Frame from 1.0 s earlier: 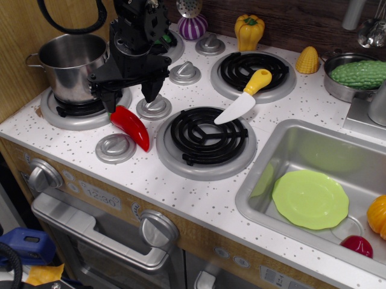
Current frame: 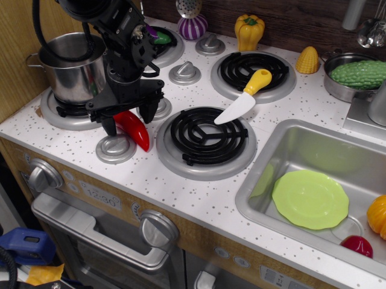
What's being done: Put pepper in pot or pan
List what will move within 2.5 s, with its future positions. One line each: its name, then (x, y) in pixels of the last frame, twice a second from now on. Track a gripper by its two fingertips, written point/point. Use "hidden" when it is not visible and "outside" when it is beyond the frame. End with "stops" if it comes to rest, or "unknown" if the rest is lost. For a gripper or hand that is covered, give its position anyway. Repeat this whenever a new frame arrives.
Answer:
red chili pepper: (131, 125) (130, 127) (128, 122) (101, 65) (69, 31) (68, 63)
black robot gripper: (112, 135)/(148, 123) (113, 133)/(141, 123) (112, 128)/(138, 118) (84, 68)/(114, 63) (52, 31)/(84, 32) (46, 35)/(84, 36)

